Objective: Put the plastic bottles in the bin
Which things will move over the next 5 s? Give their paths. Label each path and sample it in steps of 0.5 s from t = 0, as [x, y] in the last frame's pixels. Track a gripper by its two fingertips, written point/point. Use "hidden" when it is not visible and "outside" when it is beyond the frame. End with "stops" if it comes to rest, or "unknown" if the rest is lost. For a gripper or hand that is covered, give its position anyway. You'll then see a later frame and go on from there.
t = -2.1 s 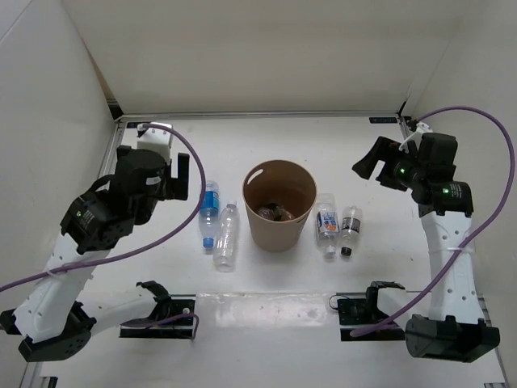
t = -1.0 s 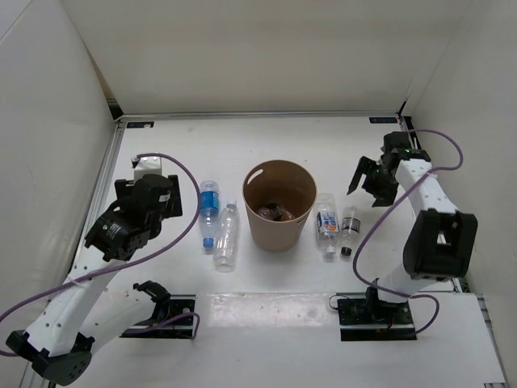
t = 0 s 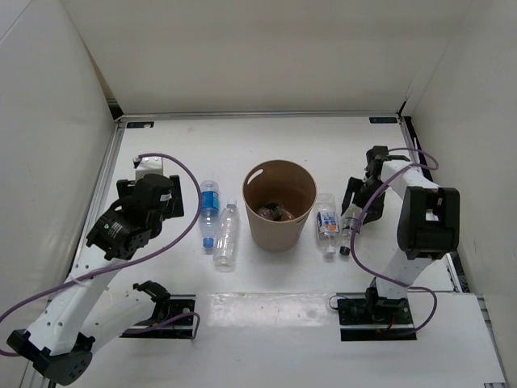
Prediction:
small black-capped bottle: [349, 230] [346, 230] [368, 207] [323, 174] [301, 177] [289, 191] [281, 199] [279, 202] stops
robot's right gripper: [343, 215]/[363, 223] [339, 219]/[354, 225] [360, 197]/[376, 205] [331, 143]/[352, 144] [282, 164]/[302, 160] [282, 176]/[311, 172] [330, 146]/[359, 153] [354, 179]/[376, 192] [316, 205]/[339, 212] [310, 205]/[332, 208] [316, 208]/[330, 210]

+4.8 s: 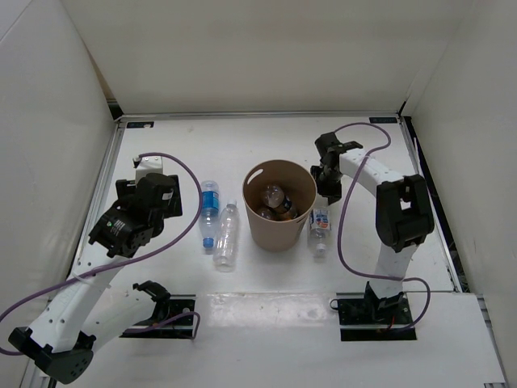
bottle with blue and orange label: [320, 225] [339, 210] [356, 192] [337, 152] [312, 151] [292, 168] [293, 180] [293, 190] [293, 199] stops
robot's left gripper: [136, 202]/[169, 199] [136, 202]/[169, 199] [136, 202]/[170, 199] [136, 202]/[170, 199] [136, 202]/[170, 199] [137, 202]/[170, 200] [137, 202]/[170, 199] [137, 202]/[170, 199] [132, 206]/[165, 201] [128, 207]/[160, 201] [161, 191]/[192, 187]
robot's right gripper: [313, 203]/[327, 205] [324, 203]/[340, 205] [355, 167]/[373, 171] [339, 129]/[362, 129] [294, 117]/[316, 111] [285, 153]/[303, 148] [286, 167]/[304, 163] [304, 170]/[332, 173] [323, 169]/[355, 176] [308, 208]/[339, 206] [315, 213]/[347, 209]

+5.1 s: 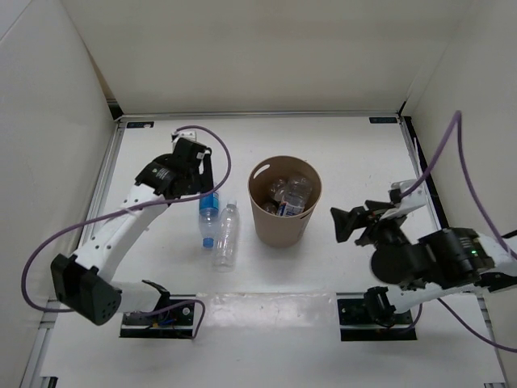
blue-capped bottle with blue label: [208, 213] [208, 213] [209, 213] [202, 194] [189, 143] [255, 138] [295, 168] [305, 191] stops
robot's left gripper: [175, 187]/[204, 185] [194, 187]/[221, 188] [197, 203]/[220, 202] [201, 202]/[217, 201] [175, 127]/[195, 124] [250, 122]/[271, 131] [292, 147]/[312, 158] [300, 170]/[331, 188] [279, 146]/[318, 162] [118, 160]/[155, 153] [163, 166]/[195, 166]
robot's right gripper: [333, 207]/[365, 200] [340, 197]/[370, 190] [338, 203]/[364, 193] [334, 210]/[358, 196] [341, 214]/[365, 200] [339, 215]/[363, 202] [344, 216]/[369, 205] [346, 216]/[371, 205] [345, 217]/[370, 206] [337, 219]/[360, 207] [341, 224]/[364, 211]

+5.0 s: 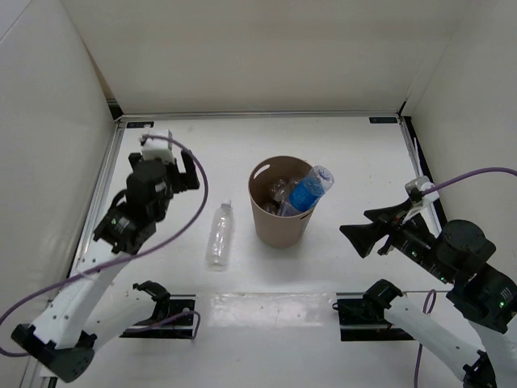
clear unlabelled bottle: [221, 236] [221, 236] [221, 236] [220, 235] [202, 162] [233, 125] [271, 147] [278, 172] [280, 183] stops
robot's left gripper: [163, 166]/[195, 166] [200, 195]/[226, 196] [213, 211]/[237, 213] [217, 218]/[234, 221] [184, 138]/[208, 138] [232, 99]/[258, 108] [270, 120]/[293, 131] [272, 133]/[301, 148] [161, 112]/[203, 118] [117, 198]/[154, 193] [132, 209]/[166, 202]
robot's right gripper: [341, 224]/[364, 211] [343, 224]/[365, 211] [343, 225]/[366, 213] [343, 225]/[367, 213] [343, 224]/[367, 212] [340, 222]/[364, 211] [341, 223]/[365, 212] [341, 224]/[366, 213] [348, 208]/[377, 203] [349, 192]/[375, 195] [347, 196]/[372, 198]

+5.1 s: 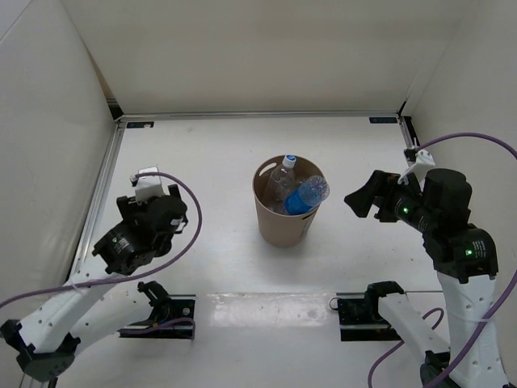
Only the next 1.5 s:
robot's left gripper: [139, 210]/[172, 202] [151, 215]/[169, 197] [155, 199]/[184, 198] [148, 199]/[178, 198]

